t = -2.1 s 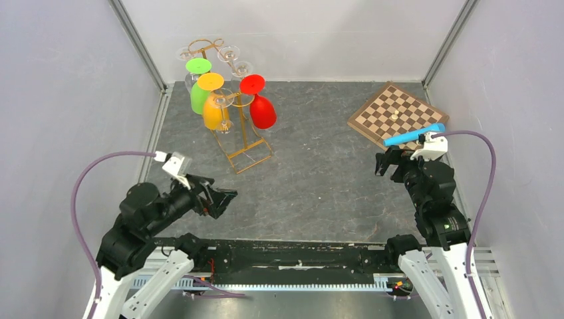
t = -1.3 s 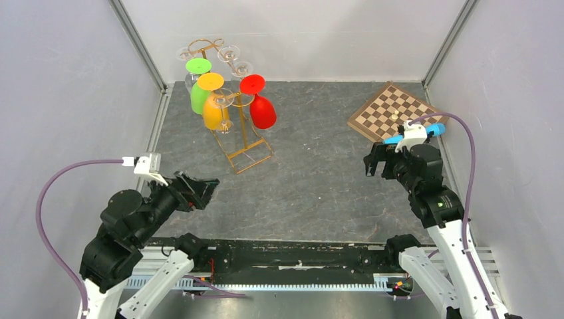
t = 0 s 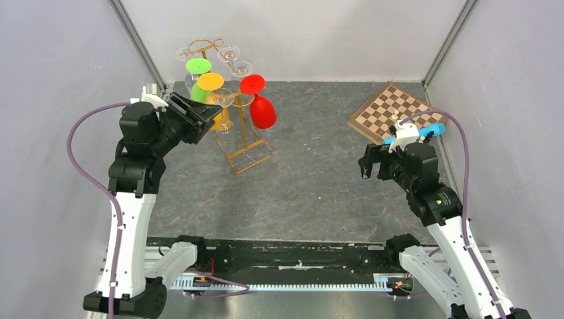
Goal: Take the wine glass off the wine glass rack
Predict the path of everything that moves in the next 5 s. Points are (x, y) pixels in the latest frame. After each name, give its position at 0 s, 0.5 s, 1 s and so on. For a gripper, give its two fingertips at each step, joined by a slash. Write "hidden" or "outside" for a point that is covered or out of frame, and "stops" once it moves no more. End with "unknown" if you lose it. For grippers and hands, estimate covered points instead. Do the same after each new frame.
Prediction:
clear champagne flute: (226, 127) (226, 127) (226, 127) (226, 127) (226, 127) (226, 127) (226, 127) (230, 125) (230, 118) (229, 115) (224, 118)
robot's left gripper: (214, 119)/(220, 108) (209, 119)/(210, 107) (209, 110)/(209, 100) (209, 101)/(209, 95) (209, 99)/(209, 96) (213, 99)/(213, 97) (217, 99)/(217, 99) (218, 98)/(218, 98) (218, 96)/(218, 96) (215, 89)/(215, 89) (211, 94)/(211, 94)

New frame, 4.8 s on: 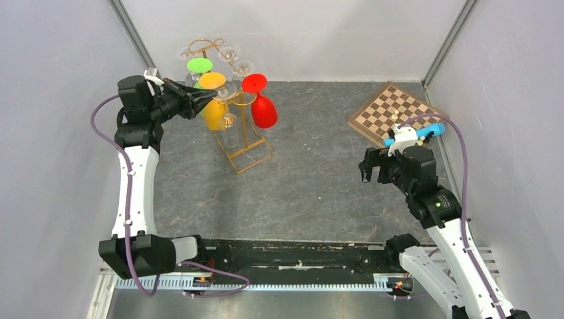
clear champagne flute: (228, 118) (217, 119) (214, 122) (234, 129) (262, 147) (287, 169) (297, 182) (298, 180) (297, 164) (302, 157) (303, 154)
robot's left gripper: (215, 93)/(215, 93) (204, 93)/(204, 93) (202, 96)/(202, 96) (222, 110)/(222, 110) (256, 141)/(256, 141) (288, 170)/(288, 170) (297, 182)/(297, 182) (301, 197)/(301, 197) (303, 200)/(303, 200) (308, 206)/(308, 206) (311, 207)/(311, 207)
robot's right gripper: (361, 164)/(388, 160) (361, 164)/(388, 160) (360, 165)/(387, 161) (360, 167)/(387, 163) (353, 168)/(378, 163) (347, 169)/(370, 163) (340, 170)/(360, 165) (331, 170)/(346, 165) (317, 179)/(330, 175) (306, 182)/(319, 178) (302, 184)/(313, 181)

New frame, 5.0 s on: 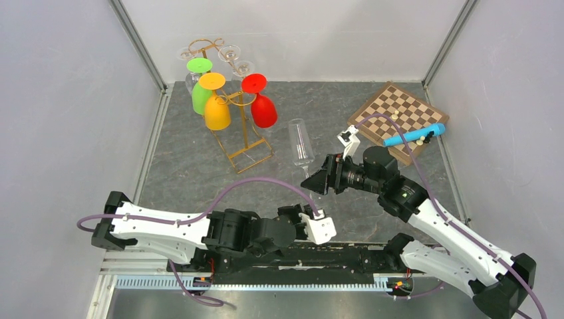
clear champagne flute: (303, 153) (303, 153) (302, 153) (308, 155) (322, 155) (332, 150) (331, 151) (327, 161) (321, 171) (315, 176) (309, 179)
robot's left gripper: (312, 206)/(312, 206) (312, 207)/(312, 207) (313, 209)/(313, 209) (313, 203)/(317, 215) (315, 200)/(325, 223) (303, 179)/(317, 198) (286, 160)/(302, 172) (265, 155)/(280, 158) (267, 168)/(279, 167) (266, 176)/(276, 173) (266, 177)/(276, 175)
robot's right gripper: (302, 184)/(313, 181) (303, 185)/(308, 183) (304, 184)/(304, 184) (309, 187)/(309, 187) (326, 186)/(326, 186) (340, 174)/(340, 174) (345, 169)/(345, 168) (344, 175)/(345, 175) (338, 178)/(338, 178) (334, 182)/(334, 182) (327, 184)/(327, 184)

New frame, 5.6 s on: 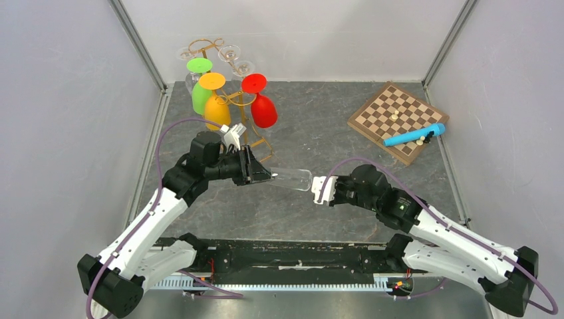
clear champagne flute: (301, 182) (301, 181) (301, 181) (293, 181) (284, 182) (259, 179) (223, 175) (208, 170) (202, 167) stops
robot's left gripper: (270, 178)/(273, 177) (272, 178)/(272, 178) (271, 179)/(271, 179) (267, 180)/(267, 180) (258, 176)/(258, 176) (235, 171)/(235, 171) (205, 169)/(205, 169) (193, 163)/(193, 163) (190, 156)/(190, 156) (193, 154)/(193, 154) (191, 153)/(194, 153)
robot's right gripper: (321, 182)/(321, 182) (321, 181)/(321, 181) (321, 180)/(323, 176) (321, 179)/(324, 172) (323, 177)/(326, 168) (325, 176)/(330, 166) (325, 178)/(330, 167) (325, 181)/(331, 170) (325, 184)/(332, 172) (326, 183)/(334, 171) (327, 184)/(337, 168)

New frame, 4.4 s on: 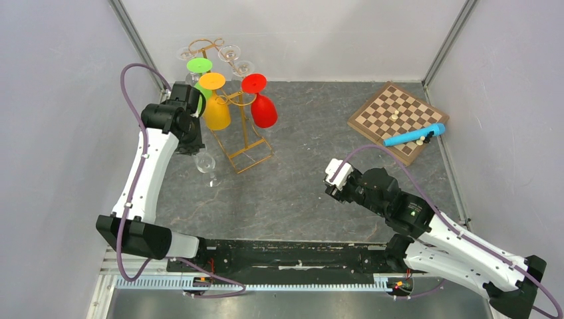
robot's left gripper: (193, 154)/(193, 154) (191, 153)/(194, 153) (187, 152)/(194, 151) (178, 151)/(191, 149) (172, 152)/(196, 148) (176, 153)/(200, 148) (179, 154)/(203, 149) (180, 156)/(204, 151) stops
robot's right gripper: (326, 183)/(334, 171) (327, 184)/(337, 169) (325, 180)/(338, 162) (316, 169)/(333, 148) (298, 150)/(319, 132) (271, 125)/(290, 115) (261, 108)/(275, 109) (254, 104)/(263, 108) (248, 99)/(255, 103) (246, 98)/(249, 100) (250, 98)/(251, 100)

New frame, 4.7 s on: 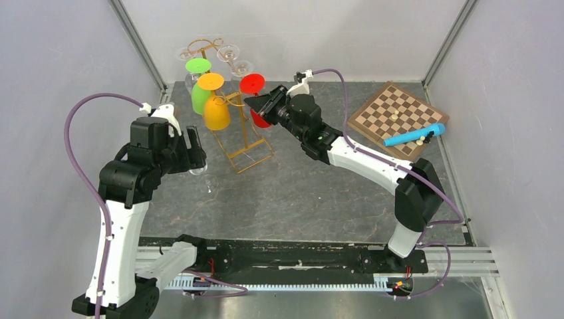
gold wire glass rack: (234, 118) (240, 119) (259, 126) (278, 133) (294, 140) (298, 143) stops
red wine glass: (259, 103) (264, 102) (287, 109) (308, 115) (327, 124) (332, 127) stops
orange wine glass: (214, 103) (220, 105) (242, 114) (263, 122) (280, 131) (284, 134) stops
green wine glass: (202, 88) (206, 90) (225, 99) (244, 107) (261, 115) (266, 118) stops
robot's left gripper: (179, 159)/(204, 155) (179, 159)/(204, 155) (179, 159)/(204, 155) (179, 159)/(204, 155) (181, 159)/(206, 155) (189, 160)/(212, 157) (195, 159)/(218, 157) (216, 168)/(235, 168) (238, 181)/(254, 183) (256, 193)/(256, 193) (259, 194)/(259, 194)
robot's right gripper: (247, 99)/(249, 100) (256, 99)/(257, 100) (280, 106)/(282, 107) (309, 115)/(310, 116) (327, 126)/(328, 127) (332, 131)/(333, 132) (336, 128)/(341, 130) (336, 143)/(343, 140) (343, 168)/(348, 165) (347, 185)/(347, 185) (349, 185)/(349, 185)

